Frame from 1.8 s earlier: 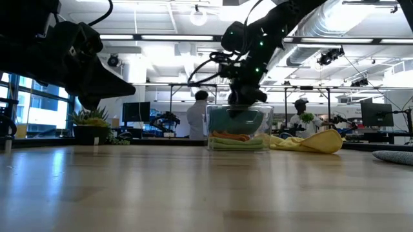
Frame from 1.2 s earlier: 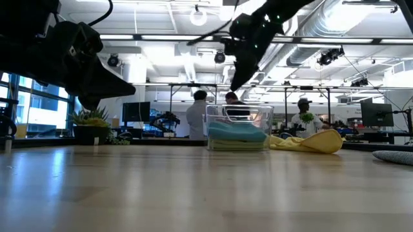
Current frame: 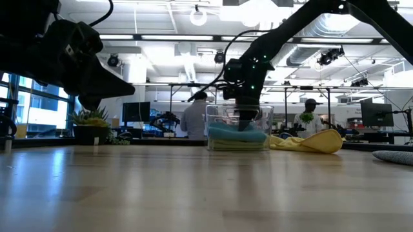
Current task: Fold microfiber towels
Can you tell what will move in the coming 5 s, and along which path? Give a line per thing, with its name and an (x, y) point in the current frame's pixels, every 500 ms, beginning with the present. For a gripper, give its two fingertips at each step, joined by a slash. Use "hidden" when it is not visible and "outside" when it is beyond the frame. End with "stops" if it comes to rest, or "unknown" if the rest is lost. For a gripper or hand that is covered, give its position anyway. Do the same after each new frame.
robot's right gripper: (239, 132)/(239, 131) (234, 121)/(234, 121) (240, 126)/(240, 126) (235, 108)/(237, 109) (231, 136)/(231, 136) (231, 140)/(231, 140) (231, 124)/(231, 124) (225, 105)/(225, 105) (218, 99)/(218, 99) (213, 96)/(213, 96) (272, 82)/(272, 82)

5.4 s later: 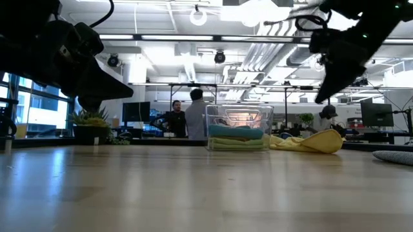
yellow microfiber towel: (307, 142) (308, 142) (311, 141) (320, 127) (325, 107) (308, 88) (269, 89) (226, 114) (186, 146) (176, 155) (176, 155)
robot's left gripper: (132, 93)/(132, 93) (134, 89)/(134, 89) (134, 87)/(134, 87) (138, 79)/(138, 79) (155, 50)/(154, 49) (164, 41)/(162, 33) (183, 39)/(182, 24) (171, 46)/(170, 35) (155, 58)/(154, 53) (157, 71)/(157, 70) (198, 126)/(200, 122)
robot's right gripper: (314, 101)/(315, 102) (330, 137)/(333, 131) (339, 144)/(339, 144) (344, 101)/(344, 101) (330, 37)/(330, 37) outside outside (200, 19)/(200, 19) (177, 27)/(172, 36) (252, 60)/(251, 60) (274, 47)/(274, 47)

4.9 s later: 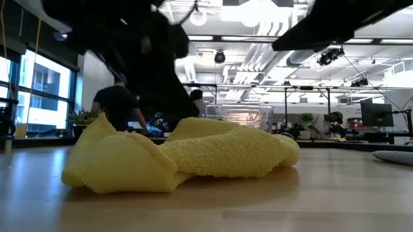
yellow microfiber towel: (176, 155) (176, 155) (177, 155) (157, 141) (117, 142) (103, 146) (103, 146) (103, 146) (105, 146) (130, 144) (143, 151)
robot's left gripper: (195, 117)/(196, 112) (214, 148)/(217, 144) (222, 137)/(222, 137) (176, 73)/(176, 73) (124, 99)/(124, 99) (109, 108)/(109, 108) (108, 109)/(108, 109) (108, 109)/(108, 109) (108, 109)/(108, 109) (96, 109)/(96, 109) (104, 107)/(105, 107)
robot's right gripper: (273, 46)/(273, 46) (277, 51)/(277, 51) (277, 51)/(277, 51) (278, 53)/(278, 53) (278, 53)/(278, 53) (259, 72)/(258, 74) (202, 119)/(206, 124) (199, 134)/(202, 136) (206, 137)/(206, 137) (247, 120)/(247, 120) (292, 135)/(291, 135)

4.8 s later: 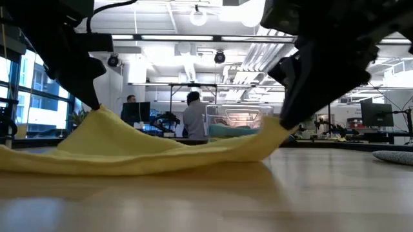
yellow microfiber towel: (138, 148) (149, 155) (156, 160) (156, 160) (154, 162) (154, 164) (161, 162) (168, 162) stops
robot's left gripper: (97, 107)/(97, 107) (101, 103)/(102, 105) (89, 97)/(86, 97) (80, 145)/(80, 145) (40, 166)/(40, 166) (37, 167)/(37, 167) (34, 164)/(34, 164) (62, 96)/(62, 96) (131, 102)/(131, 102) (144, 137)/(144, 137) (141, 151)/(141, 151)
robot's right gripper: (281, 128)/(281, 128) (321, 139)/(308, 139) (269, 111)/(268, 111) (220, 143)/(220, 143) (232, 154)/(232, 154) (238, 156)/(238, 156) (255, 153)/(255, 153) (271, 138)/(271, 138) (262, 117)/(262, 117) (256, 140)/(256, 140) (299, 122)/(299, 122)

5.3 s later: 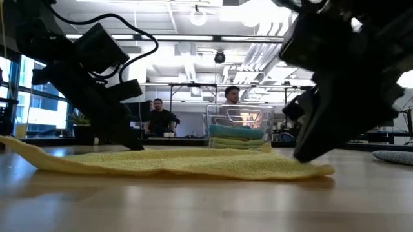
yellow microfiber towel: (169, 162) (179, 164) (185, 164) (185, 164) (184, 164) (184, 164) (184, 164) (184, 164) (184, 164) (187, 163) (190, 163)
robot's left gripper: (140, 151)/(140, 151) (140, 152)/(140, 152) (140, 143)/(140, 143) (120, 109)/(120, 109) (83, 129)/(83, 129) (67, 148)/(67, 148) (61, 149)/(61, 149) (38, 117)/(15, 114) (31, 136)/outside (42, 152)/(29, 156) (39, 147)/(38, 147)
robot's right gripper: (297, 159)/(297, 159) (332, 181)/(332, 181) (341, 175)/(341, 175) (264, 136)/(264, 136) (266, 153)/(266, 153) (269, 155)/(269, 155) (271, 153)/(271, 153) (272, 110)/(272, 110) (303, 94)/(296, 96) (376, 109)/(339, 115) (384, 170)/(348, 163)

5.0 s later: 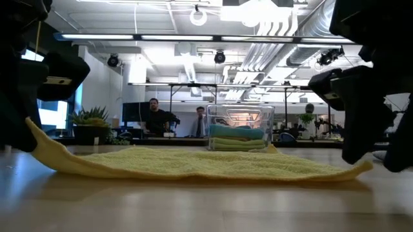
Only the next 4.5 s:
yellow microfiber towel: (190, 163) (190, 163) (196, 129) (195, 110) (195, 132) (193, 146) (194, 153) stops
robot's left gripper: (39, 147)/(38, 147) (38, 149)/(38, 149) (24, 91)/(24, 91) (59, 42)/(59, 42) (111, 87)/(111, 87) (118, 120)/(118, 120) (114, 116)/(117, 118) (104, 125)/(104, 125) (114, 122)/(114, 121) (116, 121)/(116, 120)
robot's right gripper: (384, 170)/(348, 163) (357, 175)/(353, 174) (368, 117)/(368, 117) (334, 78)/(334, 78) (286, 102)/(286, 102) (278, 127)/(278, 127) (274, 122)/(278, 119) (284, 148)/(286, 149) (273, 143)/(281, 147) (272, 141)/(280, 146)

